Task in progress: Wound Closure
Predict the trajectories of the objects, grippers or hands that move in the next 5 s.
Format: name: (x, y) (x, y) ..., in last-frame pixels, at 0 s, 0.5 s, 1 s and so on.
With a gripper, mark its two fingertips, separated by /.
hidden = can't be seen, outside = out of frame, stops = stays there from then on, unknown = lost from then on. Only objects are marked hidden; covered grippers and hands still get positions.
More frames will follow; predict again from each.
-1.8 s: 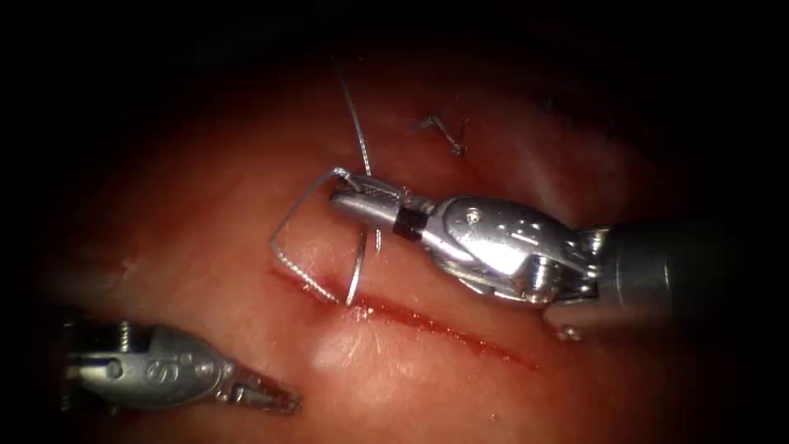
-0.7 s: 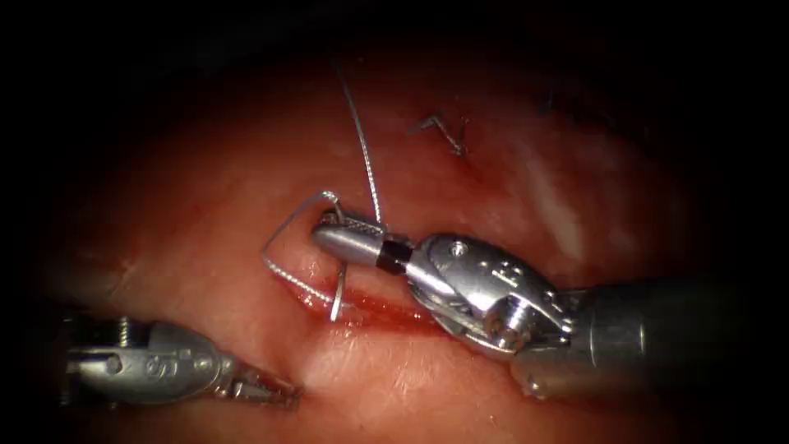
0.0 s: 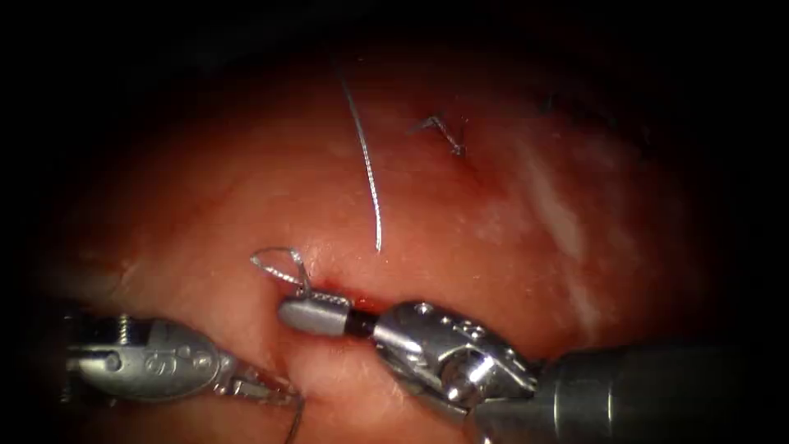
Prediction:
curved suture needle: (297, 355) (313, 340) (329, 326) (345, 311) (342, 317) (314, 397) (273, 431) (256, 347) (286, 89) hidden (203, 59)
gray suture thread: (345, 222) (343, 224) (341, 226) (339, 228) (339, 233) (344, 234) (349, 247) (349, 239) (350, 197) (351, 179) (330, 195)
left gripper: (302, 396)/(297, 405) (312, 379)/(302, 413) (322, 362)/(306, 422) (332, 345)/(311, 430) (342, 358)/(335, 394) (334, 415)/(324, 433) (279, 439)/(265, 442) (261, 371)/(246, 391) (316, 112)/(312, 150) outside (238, 102)/(235, 134)
right gripper: (286, 297)/(279, 312) (334, 263)/(323, 293) (382, 229)/(367, 274) (430, 195)/(411, 255) (423, 213)/(401, 273) (424, 217)/(401, 277) (424, 220)/(403, 281) (426, 222)/(405, 285) (427, 223)/(404, 286) (427, 227)/(403, 290) (366, 306)/(334, 385)

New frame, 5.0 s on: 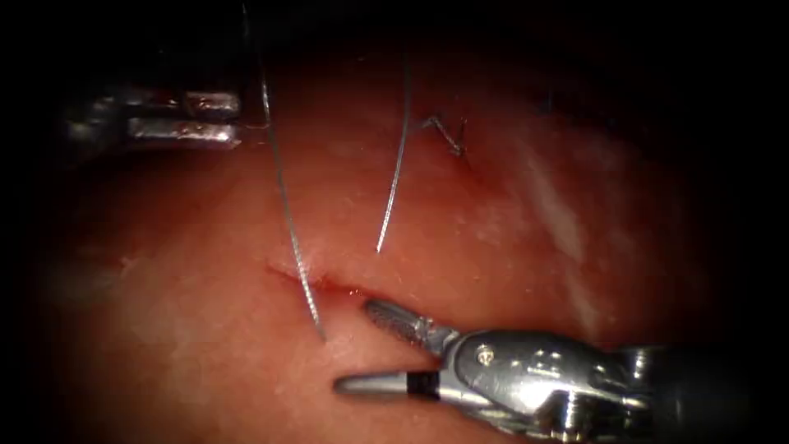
curved suture needle: (203, 59) (202, 99) (200, 138) (166, 238) (105, 225) (106, 211) (128, 226) (137, 228) (138, 233) stops
gray suture thread: (330, 195) (331, 204) (332, 212) (325, 253) (306, 263) (296, 253) (305, 262) (308, 280) (293, 284) (285, 284) (280, 284)
left gripper: (238, 102)/(235, 134) (233, 139)/(229, 173) (229, 175)/(222, 212) (171, 290)/(163, 330) outside (106, 276)/(100, 314) (112, 272)/(105, 310) (123, 276)/(118, 313) (124, 281)/(119, 317) stops
right gripper: (366, 306)/(334, 385) (358, 332)/(338, 384) (351, 357)/(341, 383) outside (374, 372)/(351, 442) (329, 343)/(308, 401) (331, 380)/(322, 403) outside (381, 390)/(357, 442) (357, 384)/(340, 423) (327, 377)/(318, 398)

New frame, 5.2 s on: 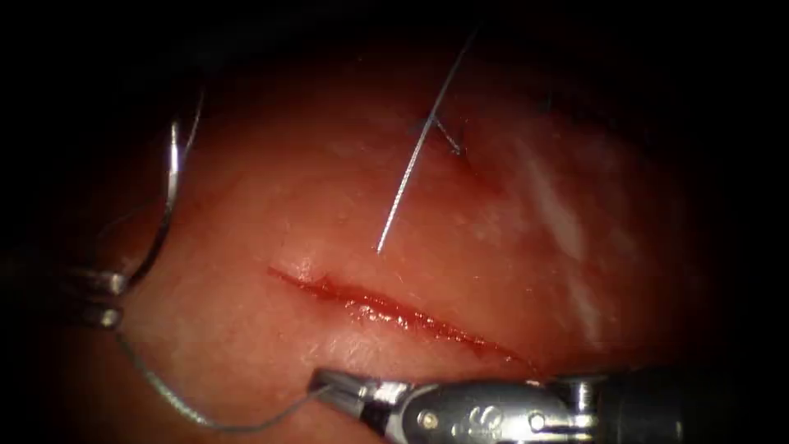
gray suture thread: (277, 284) (284, 294) (284, 294) (284, 294) (286, 294) stops
right gripper: (316, 374)/(309, 387) outside outside (364, 331)/(335, 412) outside outside outside outside (340, 313)/(312, 392) outside outside

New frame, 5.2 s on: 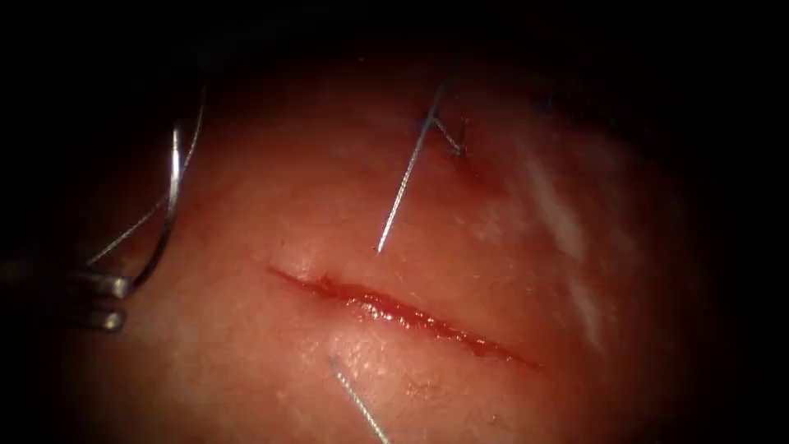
curved suture needle: (143, 241) (143, 242) (143, 244) (157, 242) (153, 244) (153, 245) (150, 247) (170, 228) (167, 234) (163, 239) (164, 242)
left gripper: (128, 287)/(122, 322) (127, 289)/(122, 323) (127, 291)/(122, 326) (145, 287)/(141, 321) (142, 289)/(136, 323) (142, 290)/(137, 324) (138, 291)/(133, 326) (164, 273)/(158, 306) (160, 278)/(154, 311) (156, 283)/(150, 316) (156, 285)/(150, 318)
right gripper: outside outside (412, 366)/(382, 442) (345, 324)/(313, 405) (302, 350)/(297, 364) outside outside (423, 379)/(394, 442) (362, 365)/(345, 406) (302, 351)/(295, 369) outside

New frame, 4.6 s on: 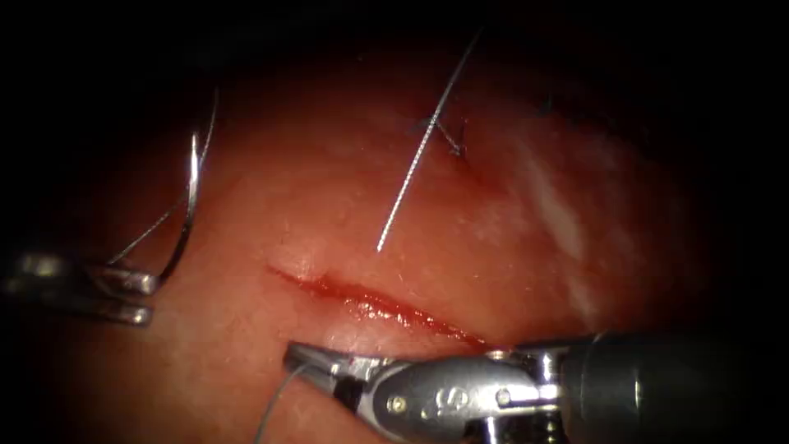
right gripper: (290, 348)/(285, 361) outside outside outside (401, 337)/(371, 419) (358, 315)/(329, 396) (327, 342)/(313, 383) outside outside outside (402, 370)/(374, 442)

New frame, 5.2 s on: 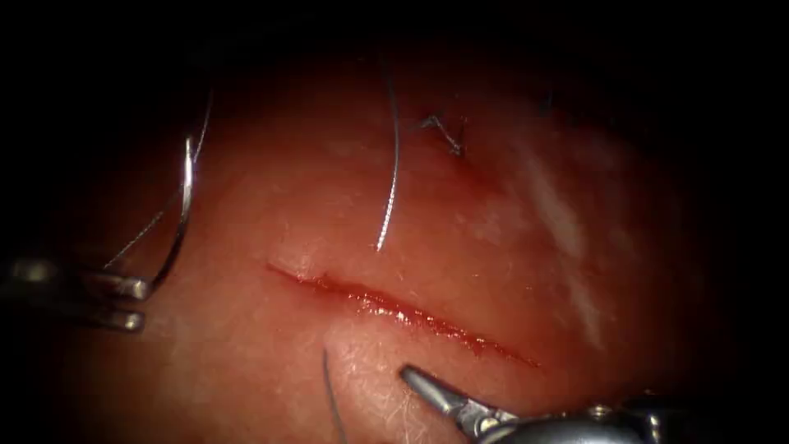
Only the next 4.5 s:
right gripper: (402, 370)/(374, 442) (337, 311)/(308, 391) (302, 347)/(297, 360) (376, 434)/(371, 442) (404, 412)/(389, 442) (431, 390)/(407, 442) (398, 359)/(373, 421) (324, 323)/(304, 384) (322, 381)/(317, 395) outside

